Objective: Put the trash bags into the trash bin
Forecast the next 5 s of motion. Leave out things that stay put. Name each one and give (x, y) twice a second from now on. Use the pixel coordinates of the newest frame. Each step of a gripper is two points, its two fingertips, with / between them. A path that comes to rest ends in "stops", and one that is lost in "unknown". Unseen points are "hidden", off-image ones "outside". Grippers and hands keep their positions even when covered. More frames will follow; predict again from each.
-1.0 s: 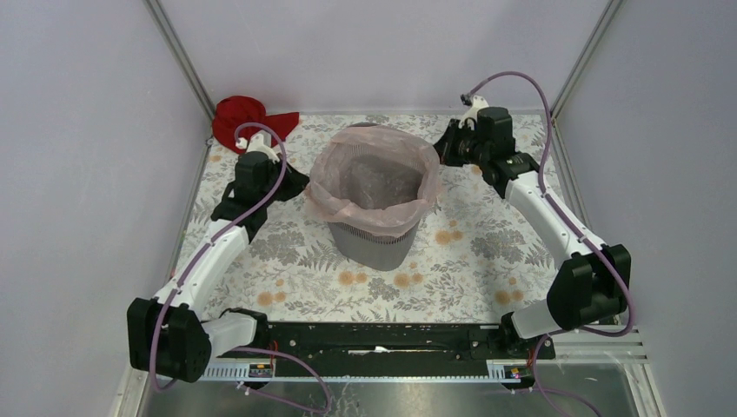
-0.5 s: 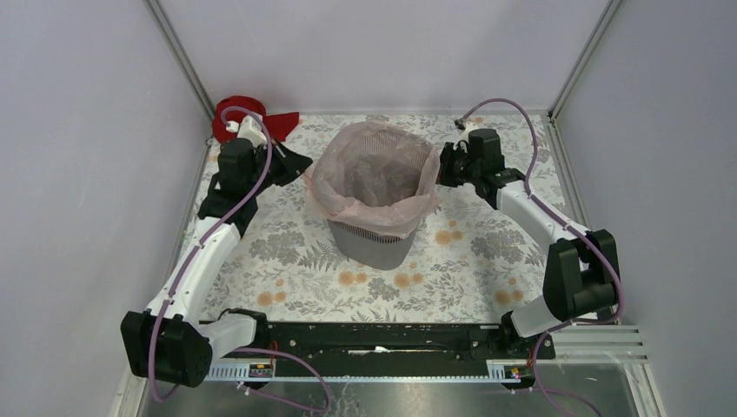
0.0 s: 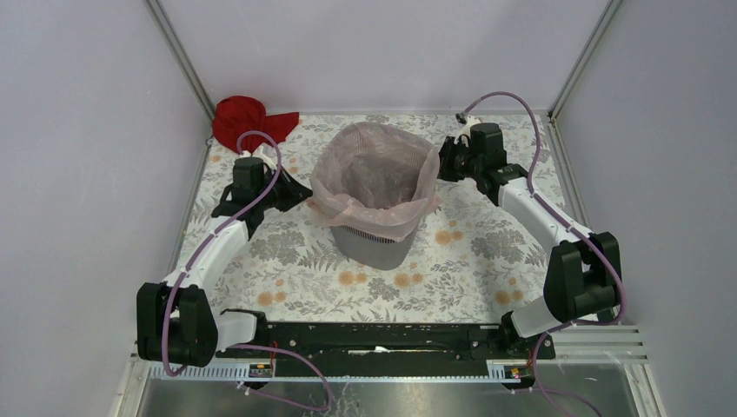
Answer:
robot's left gripper: (312, 192)/(312, 192) (293, 193)/(306, 187) (299, 212)/(314, 202) (317, 234)/(329, 226) (320, 236)/(333, 227) (321, 235)/(335, 226) (320, 234)/(335, 225) (319, 235)/(335, 225) (310, 238)/(330, 228) (284, 233)/(309, 221) (288, 191)/(311, 175)
robot's right gripper: (426, 169)/(426, 169) (437, 178)/(448, 179) (430, 190)/(447, 193) (430, 200)/(447, 203) (449, 129)/(484, 130) (351, 175)/(381, 159) (367, 211)/(395, 194) (365, 221)/(392, 206) (362, 214)/(390, 200) (367, 182)/(400, 168) (427, 184)/(461, 167)

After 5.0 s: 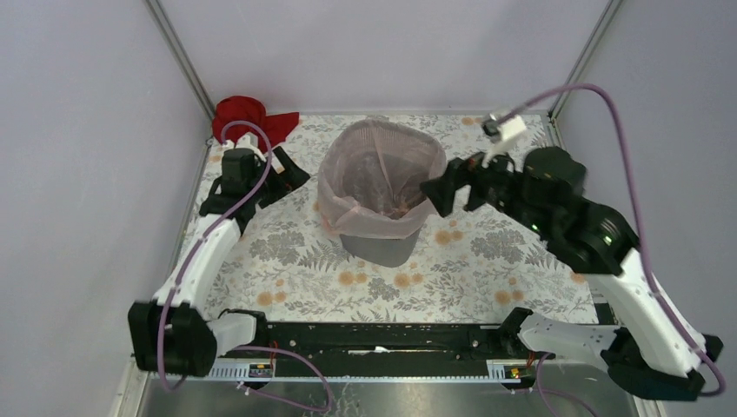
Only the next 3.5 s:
grey mesh trash bin: (381, 192) (404, 200) (468, 219) (509, 232) (516, 233) (538, 239) stops
translucent pink trash bag: (381, 180) (404, 188) (469, 211) (511, 223) (518, 226) (540, 233) stops
robot's left gripper: (284, 191)/(308, 175) (340, 207)/(355, 190) (413, 231)/(427, 217) (443, 225)/(459, 211) (404, 237)/(421, 226) (459, 247)/(475, 236) (388, 223)/(405, 209) (227, 125)/(259, 123)
robot's right gripper: (421, 182)/(456, 165) (446, 191)/(481, 176) (453, 194)/(488, 180) (456, 197)/(490, 184) (449, 196)/(483, 182) (458, 197)/(492, 183) (459, 198)/(493, 183) (497, 169)/(534, 151)

